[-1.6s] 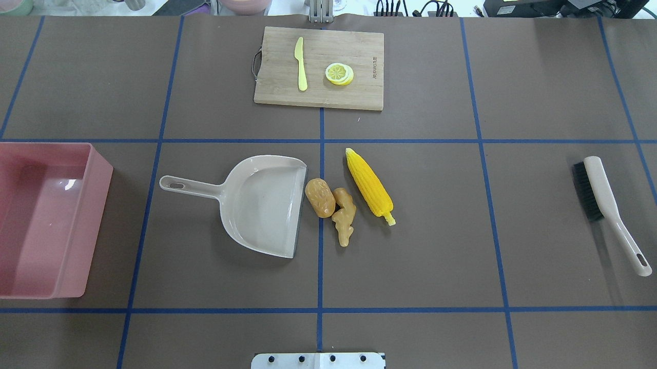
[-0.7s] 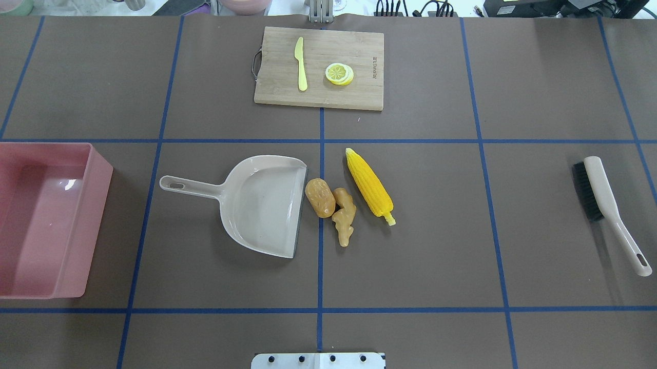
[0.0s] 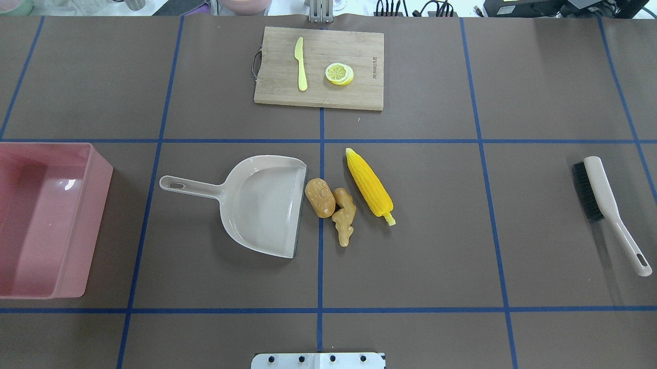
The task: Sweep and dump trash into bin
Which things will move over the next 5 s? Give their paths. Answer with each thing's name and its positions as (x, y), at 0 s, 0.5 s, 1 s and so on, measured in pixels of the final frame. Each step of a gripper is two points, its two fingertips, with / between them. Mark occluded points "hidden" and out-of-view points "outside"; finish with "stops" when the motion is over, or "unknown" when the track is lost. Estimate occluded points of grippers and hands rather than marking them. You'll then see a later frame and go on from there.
robot's left gripper: outside outside (32, 140)/(50, 172) (121, 149)/(129, 190) (163, 149)/(164, 194) (177, 158)/(175, 202) (185, 161)/(181, 202) (192, 164)/(188, 203) (197, 166)/(194, 201) (203, 170)/(199, 204) (206, 173)/(202, 206)
robot's right gripper: outside outside outside (636, 209)/outside (634, 232)/outside (623, 232)/outside (611, 237)/(650, 235) (601, 248)/(640, 245) (600, 257)/(637, 254) (605, 259)/(635, 257) (619, 263)/(630, 261)

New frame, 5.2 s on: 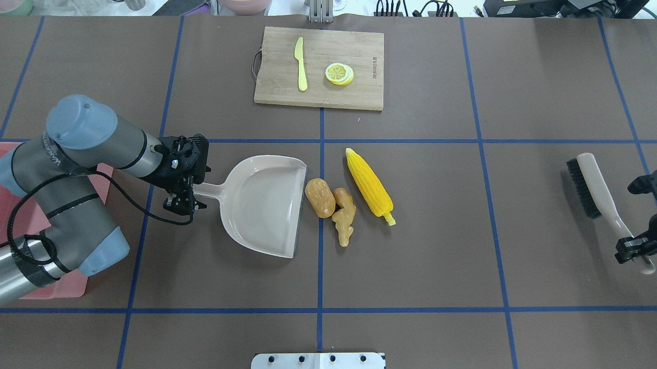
white brush with black bristles: (604, 204) (584, 170) (543, 143) (456, 144) (439, 185) (425, 215) (409, 220) (393, 223) (379, 227) (361, 230) (336, 230)
yellow corn cob: (370, 186) (370, 186) (370, 186) (370, 186) (370, 186) (370, 186) (369, 186) (363, 188) (354, 192) (339, 194) (316, 193)
brown potato: (320, 198) (320, 198) (320, 198) (320, 198) (320, 198) (320, 198) (320, 198) (317, 198) (312, 197) (301, 196) (283, 195)
tan ginger root: (344, 215) (344, 215) (344, 215) (344, 215) (344, 215) (344, 215) (344, 215) (339, 216) (331, 218) (315, 220) (289, 225)
robot's left gripper: (208, 171)/(204, 205) (204, 171)/(199, 204) (205, 173)/(200, 206) (205, 177)/(200, 207) (203, 177)/(197, 209) (202, 175)/(196, 211) (200, 175)/(194, 212) (200, 176)/(194, 212) (199, 176)/(193, 213) (194, 179)/(187, 216) (192, 180)/(185, 217)
robot's right gripper: (615, 259)/(626, 257) (597, 231)/(608, 229) (518, 192)/(529, 189) (461, 201)/(473, 199) (432, 245)/(444, 245) (431, 272)/(443, 271) (411, 276)/(423, 274) (392, 273)/(404, 272) (374, 281)/(386, 280) (357, 292)/(369, 291) (331, 290)/(343, 290)

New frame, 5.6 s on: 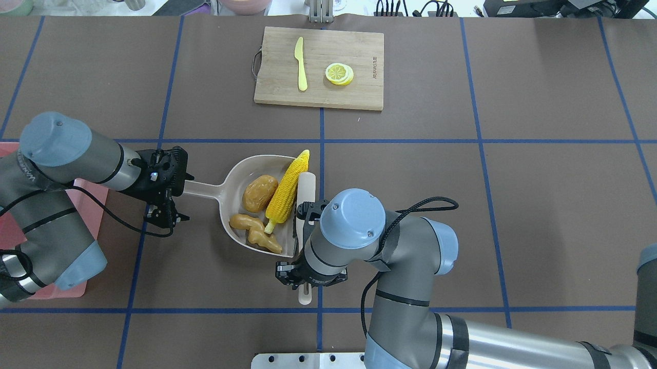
white dustpan: (253, 203) (250, 203) (249, 203) (250, 202) (250, 201) (250, 200) (253, 200) (253, 200) (215, 194) (105, 170) (20, 163)
white brush with black bristles: (305, 230) (293, 225) (289, 225) (294, 226) (303, 228) (311, 229) (319, 230) (338, 231) (390, 214) (456, 192) (525, 179)
yellow corn cob: (286, 191) (277, 187) (274, 186) (277, 186) (281, 186) (285, 187) (288, 186) (290, 185) (252, 176) (140, 144) (24, 139)
brown potato: (260, 193) (254, 192) (251, 192) (251, 191) (251, 191) (251, 191) (254, 190) (255, 190) (216, 184) (100, 159) hidden
tan ginger root: (256, 232) (255, 232) (255, 232) (255, 231) (256, 230) (258, 230) (260, 230) (262, 231) (223, 228) (114, 204) (20, 189)
robot's left gripper: (192, 180)/(187, 217) (193, 179)/(188, 216) (193, 181)/(188, 215) (193, 190)/(191, 208) (193, 193)/(192, 206) (194, 192)/(193, 206) (197, 191)/(196, 205) (199, 193)/(197, 207) (167, 197)/(165, 211) (42, 189)/(42, 204) outside
robot's right gripper: (293, 285)/(305, 285) (275, 280)/(287, 281) (271, 280)/(283, 281) (279, 284)/(291, 285) (287, 286)/(300, 287) (296, 286)/(308, 287) (310, 288)/(322, 288) (329, 289)/(342, 289) (385, 279)/(398, 278) (452, 255)/(466, 254) (523, 241)/(537, 240)

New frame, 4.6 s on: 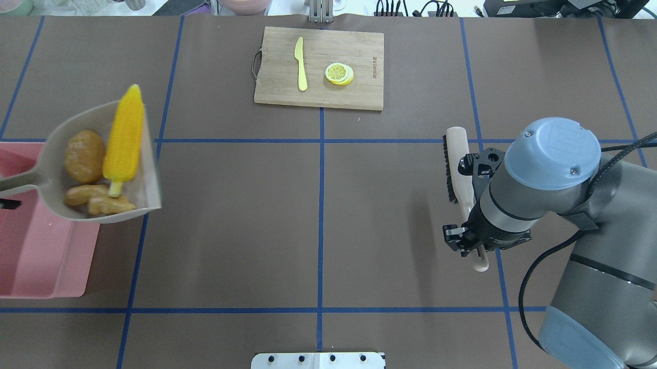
white dustpan: (90, 166) (11, 162) (5, 188) (4, 215) hidden hidden (12, 215) (62, 184) (157, 187) (240, 192) (255, 201)
white brush with black bristles: (463, 190) (533, 177) (566, 188) (595, 201) (600, 211) (610, 218) (607, 222) (603, 231) (600, 235) (597, 238) (594, 239)
yellow corn cob: (124, 139) (11, 138) hidden hidden (29, 192) (56, 187) (57, 188) hidden hidden (57, 188) hidden
brown potato: (84, 156) hidden hidden hidden hidden (17, 209) (26, 221) hidden hidden hidden hidden
tan ginger root: (100, 200) (11, 187) hidden hidden (2, 234) (53, 221) (61, 230) (61, 230) (61, 230) (61, 230) hidden
robot's left gripper: (23, 189)/(23, 205) outside outside outside outside outside outside outside (135, 167)/(129, 182) (185, 176)/(181, 190) (211, 195)/(208, 208)
robot's right gripper: (459, 253)/(472, 253) (532, 240)/(546, 239) (588, 251)/(601, 250) (597, 260)/(610, 260) (608, 269)/(620, 268) (621, 276)/(633, 274) (617, 281)/(628, 280) (613, 290)/(625, 289) (610, 295)/(621, 293) (609, 297)/(620, 295) (602, 297)/(628, 294)

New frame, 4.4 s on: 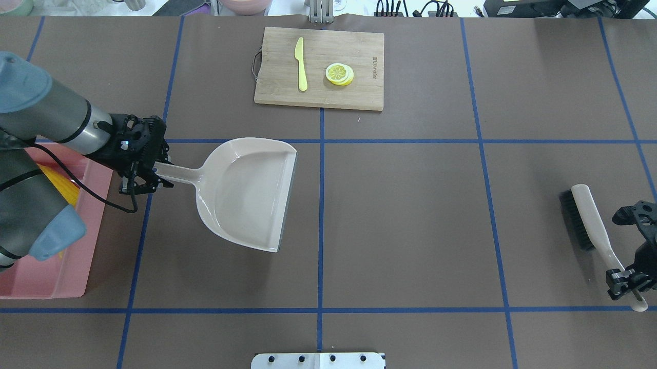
white dustpan: (238, 191) (253, 200) (267, 208) (273, 213) stops
robot's left gripper: (181, 173)/(177, 187) (209, 194)/(206, 207) (215, 196)/(212, 210) (216, 194)/(212, 213) (215, 180)/(208, 213) (177, 168)/(170, 210) (46, 145)/(51, 187) outside outside outside outside
robot's right gripper: (609, 296)/(620, 295) (602, 297)/(628, 294) (595, 293)/(635, 289) (596, 246)/(636, 245) (630, 189)/outside (648, 146)/outside outside outside outside outside outside

